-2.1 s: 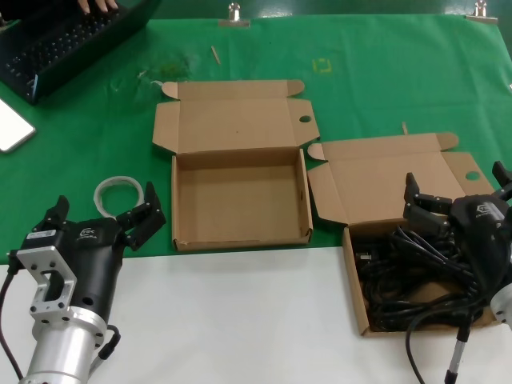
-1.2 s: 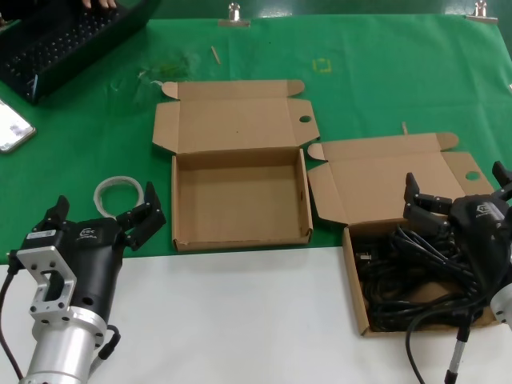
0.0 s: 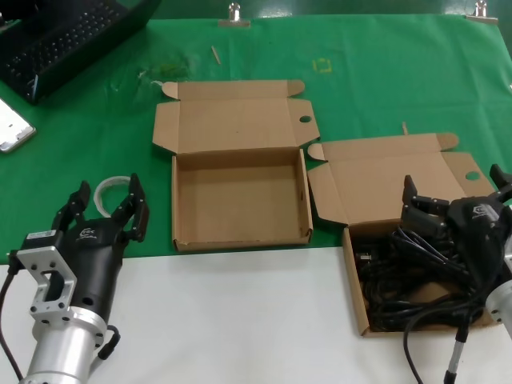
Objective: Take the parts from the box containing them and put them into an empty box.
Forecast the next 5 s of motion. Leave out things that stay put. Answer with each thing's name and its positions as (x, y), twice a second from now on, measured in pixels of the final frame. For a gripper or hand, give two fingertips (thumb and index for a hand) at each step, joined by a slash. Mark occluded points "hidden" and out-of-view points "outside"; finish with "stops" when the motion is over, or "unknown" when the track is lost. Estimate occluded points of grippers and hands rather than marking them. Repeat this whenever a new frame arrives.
robot's left gripper: (84, 185)/(132, 178) (98, 180)/(119, 177) (105, 178)/(113, 177) stops
robot's right gripper: (408, 180)/(491, 169) (417, 174)/(499, 159) (437, 160)/outside (439, 206)/(492, 144) (466, 281)/(486, 204) (485, 328)/(492, 249) (485, 312)/(495, 238) (482, 312)/(492, 240) (476, 307)/(484, 249) (469, 293)/(473, 264) (465, 279)/(467, 266)

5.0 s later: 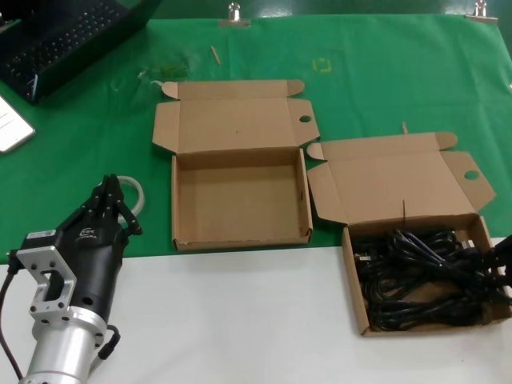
bundled black power cable: (440, 262) (431, 237) (422, 212) (402, 195) (364, 188) (324, 181) (287, 177) (265, 175) (253, 178) (243, 181) (243, 189)
robot's right gripper: (465, 279)/(467, 266) (466, 263)/(467, 256) (460, 229)/(461, 222) (430, 201)/(431, 193) (389, 194)/(390, 186) (346, 190)/(346, 182) (309, 184)/(309, 177) (286, 184)/(286, 177) (271, 189)/(271, 182) (263, 192)/(263, 185) (266, 196)/(266, 187)

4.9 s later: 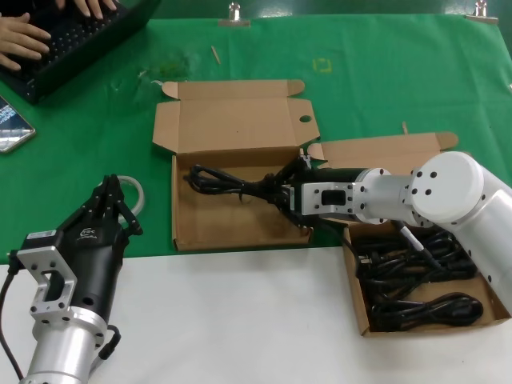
hand on the left: (28, 15)/(49, 36) (29, 25)/(42, 53) (32, 27)/(44, 57) (31, 26)/(44, 57) (30, 25)/(43, 56) (30, 25)/(44, 57) (30, 26)/(45, 58) (30, 26)/(45, 58) (31, 24)/(46, 56) stops
hand on the right: (61, 8)/(88, 15) (57, 6)/(83, 18) (56, 6)/(81, 20) (53, 5)/(75, 22) (50, 2)/(71, 22) (50, 2)/(71, 22) (51, 2)/(71, 22) (51, 2)/(73, 22) (55, 1)/(78, 18) (60, 0)/(85, 14) (61, 0)/(86, 12)
robot's left gripper: (106, 178)/(112, 177) (106, 178)/(112, 177) (106, 178)/(112, 177) (106, 178)/(112, 177) (103, 179)/(115, 177) (91, 182)/(126, 177) (77, 188)/(137, 179) (66, 195)/(146, 183) stops
robot's right gripper: (265, 195)/(265, 187) (268, 202)/(268, 187) (274, 206)/(275, 168) (284, 214)/(291, 152) (285, 219)/(294, 147) (275, 210)/(301, 138) (281, 195)/(326, 131) (305, 181)/(367, 131) (347, 173)/(422, 141) (397, 172)/(480, 159) (400, 173)/(483, 160)

